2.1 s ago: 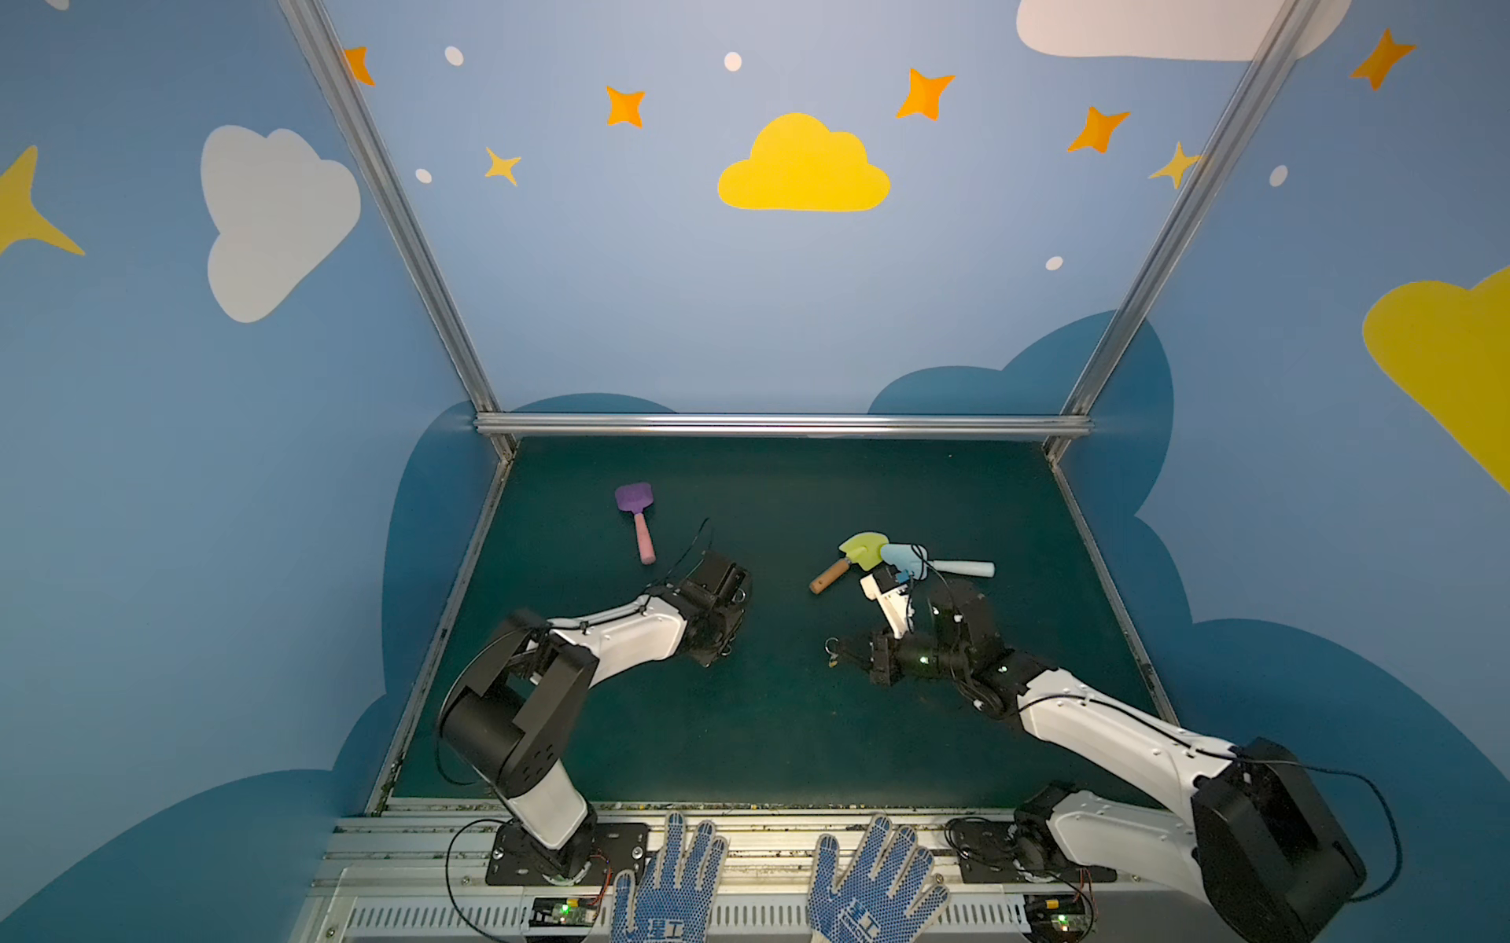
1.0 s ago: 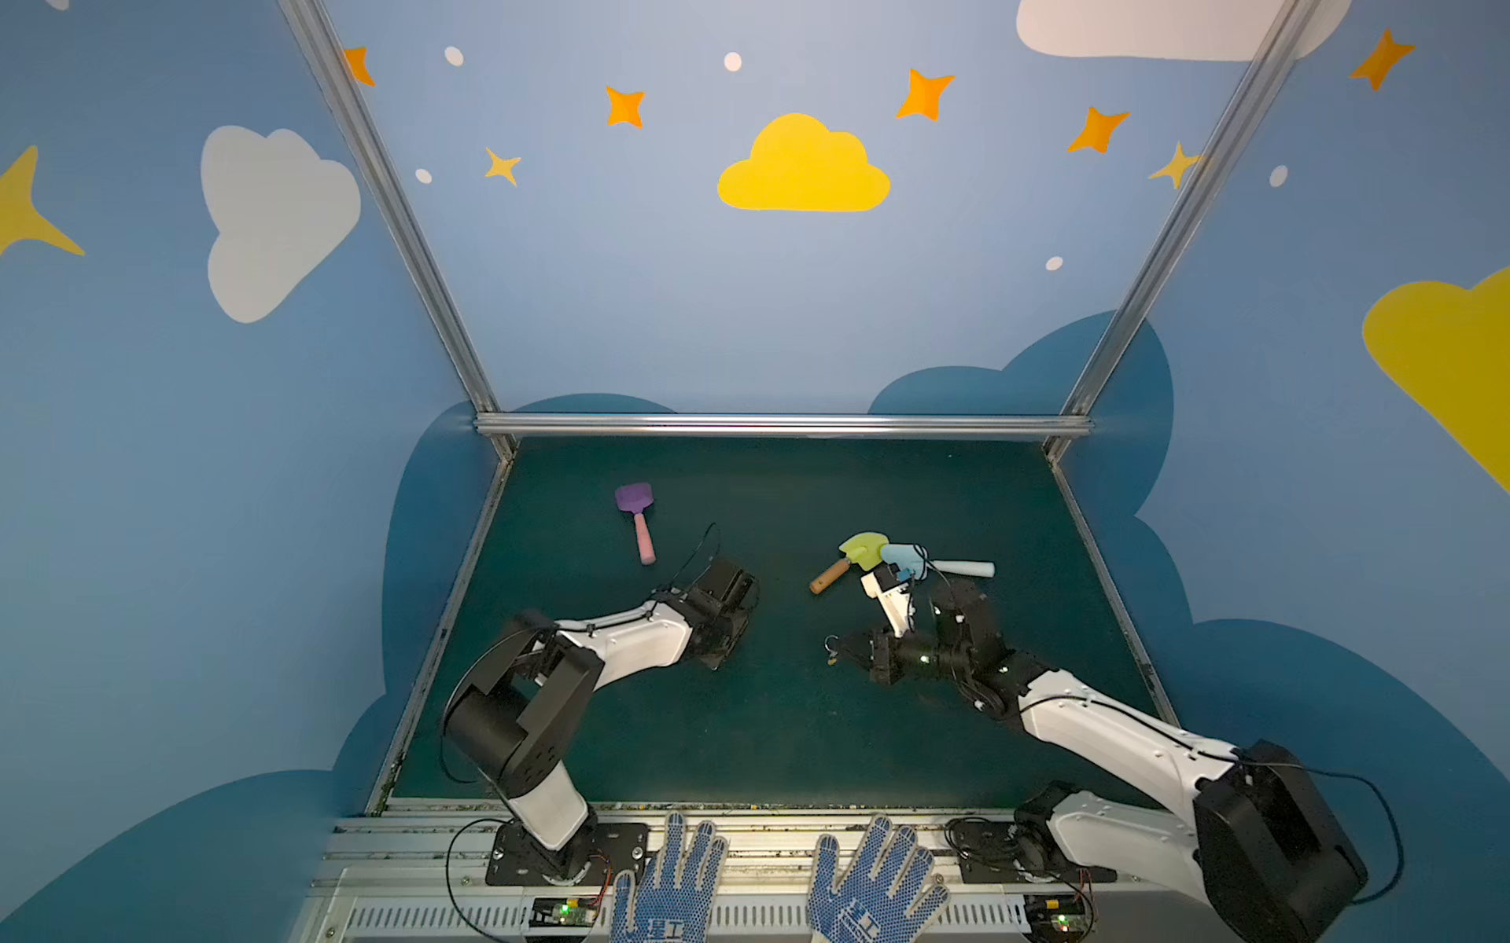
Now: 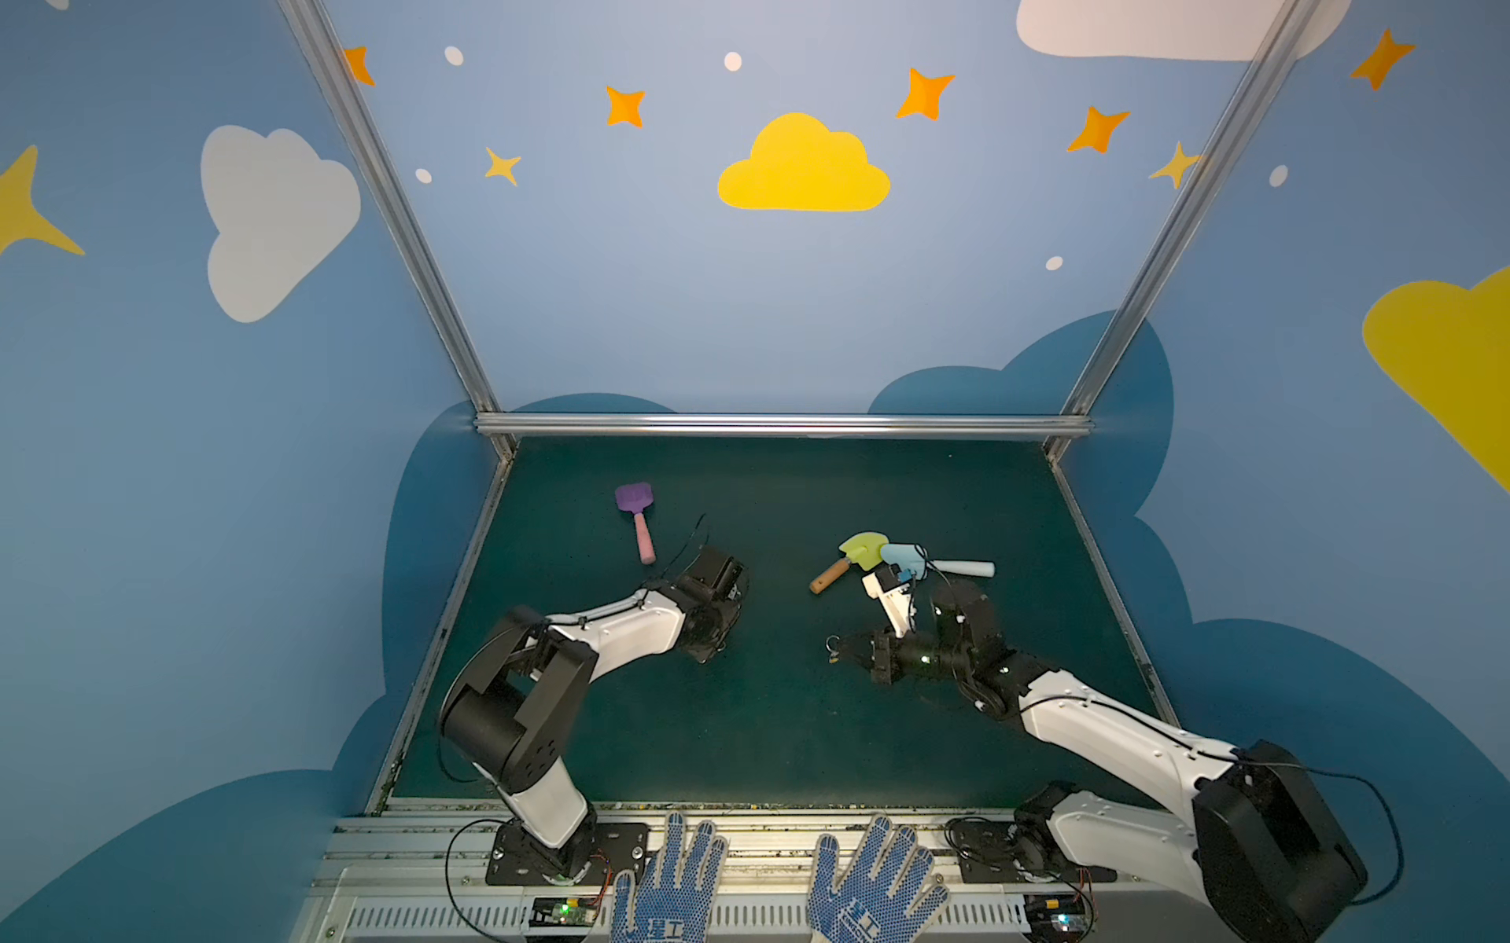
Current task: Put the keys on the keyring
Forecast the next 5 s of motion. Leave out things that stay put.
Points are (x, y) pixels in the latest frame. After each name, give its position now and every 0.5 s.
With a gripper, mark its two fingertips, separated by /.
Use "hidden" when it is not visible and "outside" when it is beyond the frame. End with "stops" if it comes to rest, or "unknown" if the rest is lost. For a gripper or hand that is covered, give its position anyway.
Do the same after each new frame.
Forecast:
grey metal keyring plate: (710, 634) (711, 631) (712, 628) (712, 627) (714, 625) (732, 623) (740, 630) (739, 634) (739, 634) (735, 631) (748, 620)
small key with ring: (833, 648) (833, 648) (833, 648) (833, 648) (833, 648) (827, 638) (816, 630) (812, 633) (814, 629) (809, 629) (795, 627)
left gripper: (708, 648)/(724, 639) (709, 644)/(726, 635) (710, 640)/(728, 631) (709, 640)/(727, 630) (709, 638)/(728, 628) (728, 633)/(746, 619) (738, 642)/(755, 625) (733, 645)/(752, 632) (731, 644)/(750, 632) (728, 640)/(747, 629) (742, 628)/(761, 607)
right gripper: (840, 644)/(840, 651) (840, 644)/(840, 651) (840, 644)/(840, 651) (840, 644)/(840, 651) (840, 643)/(840, 650) (833, 634)/(833, 641) (821, 624)/(821, 631) (817, 626)/(817, 633) (819, 622)/(819, 629) (814, 624)/(814, 631) (802, 621)/(802, 629)

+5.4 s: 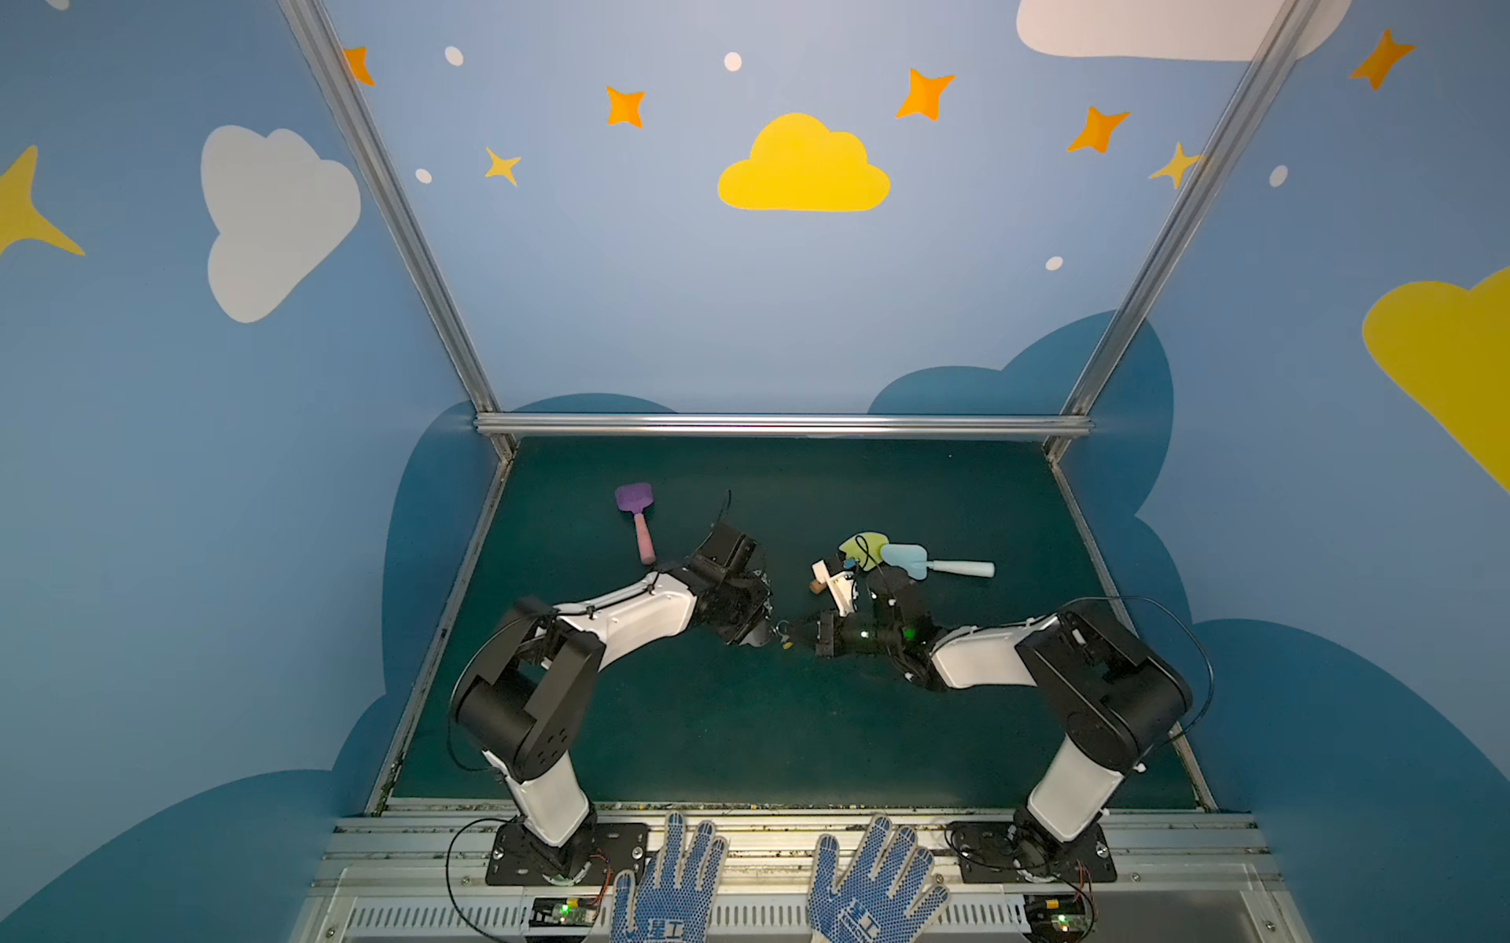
grey metal keyring plate: (750, 622) (754, 622) (757, 622) (757, 624) (755, 625) (755, 623) (759, 620) (765, 617) (771, 615) (781, 615) (783, 611)
small key with ring: (783, 634) (781, 632) (779, 629) (779, 632) (777, 632) (776, 632) (778, 626) (782, 620) (786, 611) (788, 599) (793, 589)
right gripper: (790, 627)/(790, 634) (787, 626)/(787, 633) (783, 625)/(783, 632) (783, 627)/(783, 634) (781, 625)/(781, 632) (781, 625)/(781, 632) (785, 623)/(785, 630) (788, 616)/(788, 623) (793, 606)/(793, 613) (793, 589)/(790, 596) (797, 582)/(795, 589)

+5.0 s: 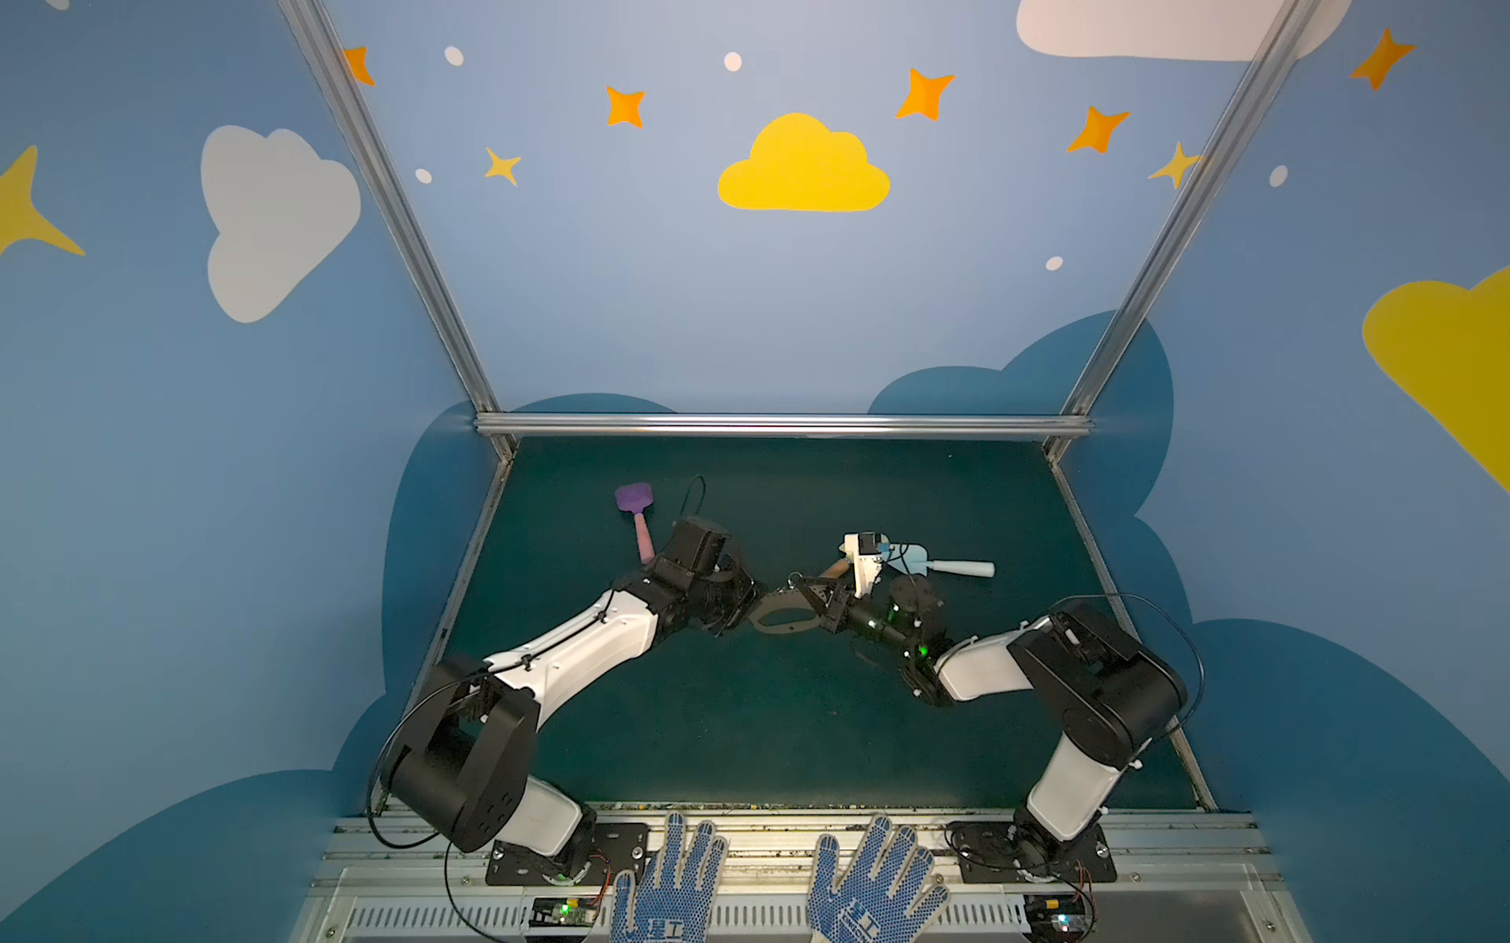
left gripper: (753, 604)/(762, 589) (764, 594)/(771, 580) (770, 587)/(779, 573) (776, 582)/(785, 571) (774, 582)/(783, 571) (774, 580)/(783, 568) (771, 578)/(781, 566) (782, 579)/(788, 566) (793, 580)/(796, 566) (788, 574)/(792, 562) (778, 579)/(783, 567)

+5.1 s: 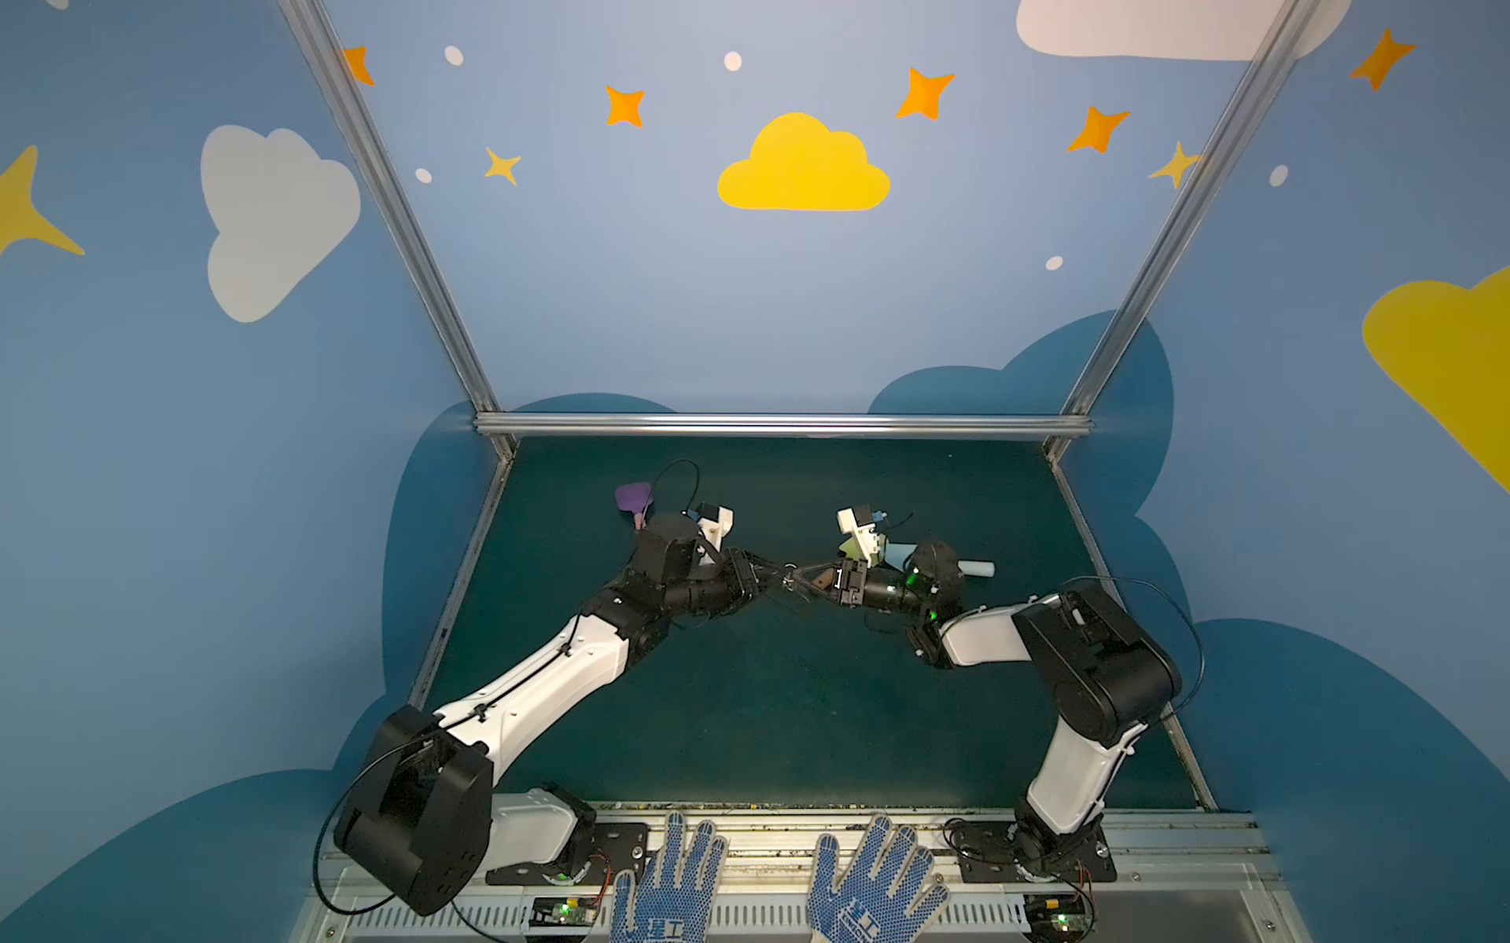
grey metal keyring plate: (788, 585) (789, 585) (790, 585) (790, 585) (786, 608) (775, 608) (770, 605) (764, 604) (764, 606) (772, 608) (779, 611)
right gripper: (797, 573)/(797, 580) (797, 572)/(797, 580) (796, 571)/(796, 580) (795, 571)/(795, 580) (799, 583)/(799, 593) (795, 603)/(795, 612) (786, 588)/(783, 601) (788, 582)/(783, 599) (786, 580)/(781, 596) (795, 580)/(790, 595) (802, 580)/(797, 594)

